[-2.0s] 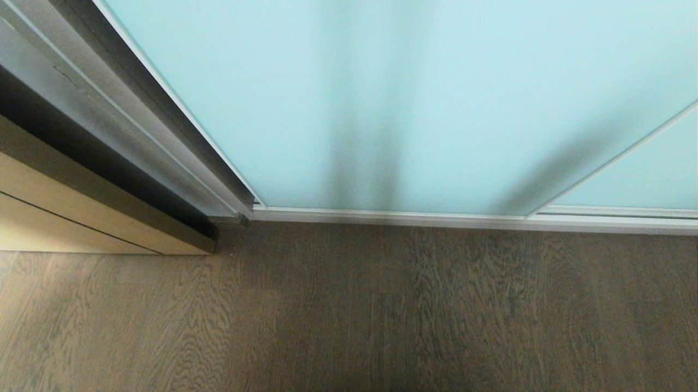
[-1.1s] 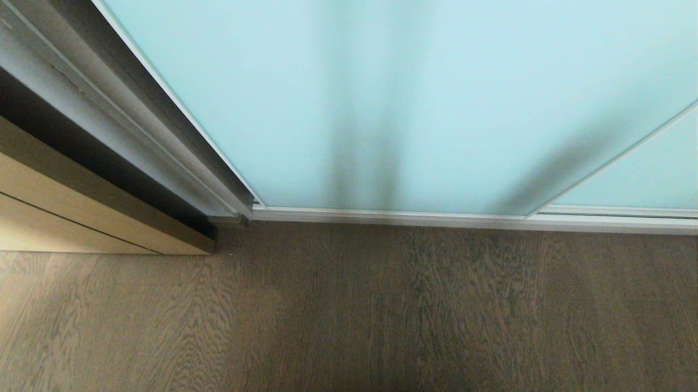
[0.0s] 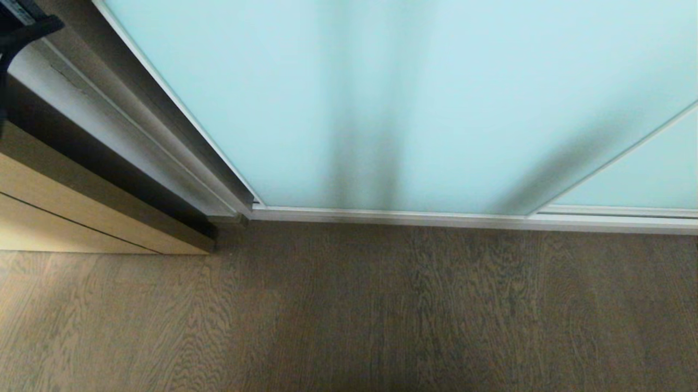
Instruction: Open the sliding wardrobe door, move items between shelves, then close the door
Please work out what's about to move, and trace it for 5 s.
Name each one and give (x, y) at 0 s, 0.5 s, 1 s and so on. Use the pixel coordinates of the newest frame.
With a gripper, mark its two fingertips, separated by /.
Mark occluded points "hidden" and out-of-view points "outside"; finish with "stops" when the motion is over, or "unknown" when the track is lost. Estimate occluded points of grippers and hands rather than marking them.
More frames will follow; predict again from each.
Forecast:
light blue sliding wardrobe door: (410, 94) (410, 94) (412, 94) (420, 95) (452, 99) (489, 103) (517, 107) (540, 109) (559, 112) (569, 113) (576, 114)
robot's left gripper: outside outside outside outside outside outside (301, 8)/(302, 8) (365, 27)/(366, 27) (417, 44)/(418, 44) (405, 4)/(406, 4) outside

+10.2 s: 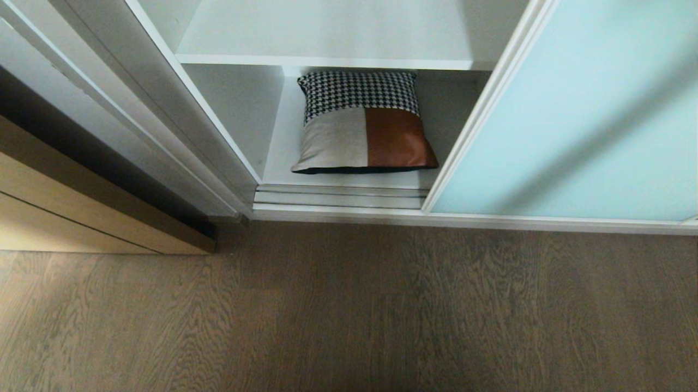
light blue sliding wardrobe door: (588, 118) (588, 118) (588, 118) (589, 118) (591, 119) (596, 120) (603, 123) (608, 125) (611, 126) (615, 129) (620, 134)
robot's right gripper: outside outside outside (482, 8)/(483, 9) outside outside outside outside outside outside outside

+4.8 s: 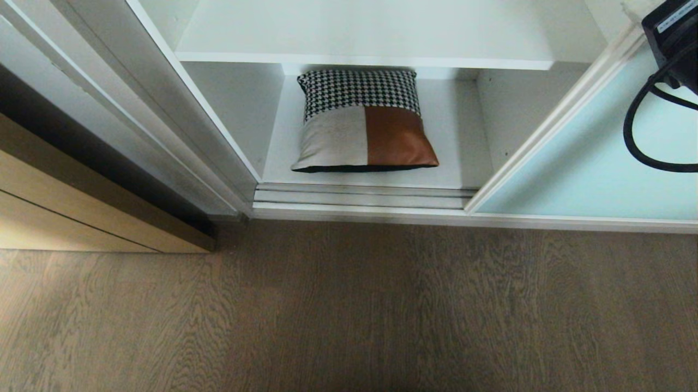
light blue sliding wardrobe door: (618, 132) (624, 137) (626, 139) (628, 140) (628, 140) (628, 140) (628, 140) (628, 140) (628, 140) (629, 147) (633, 178)
patchwork cushion: (363, 123) (363, 123) (363, 123) (363, 123) (363, 123) (363, 123) (363, 123) (363, 123) (363, 123) (363, 126) (365, 142)

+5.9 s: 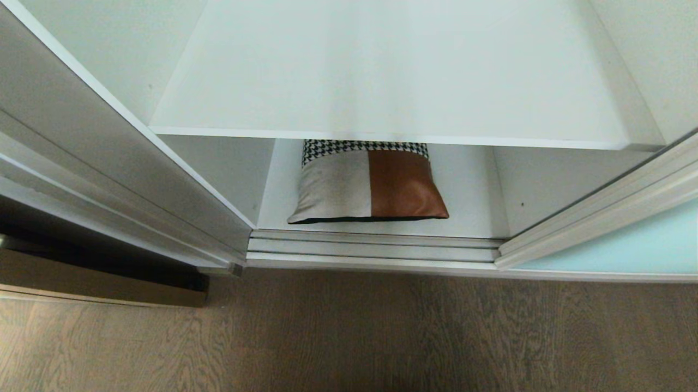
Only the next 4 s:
robot's left gripper: outside outside outside (125, 344)/(126, 344) (214, 305)/(215, 305) (257, 276)/(257, 276) (272, 245)/(280, 240) (277, 225)/(296, 213) (296, 207)/(317, 193)

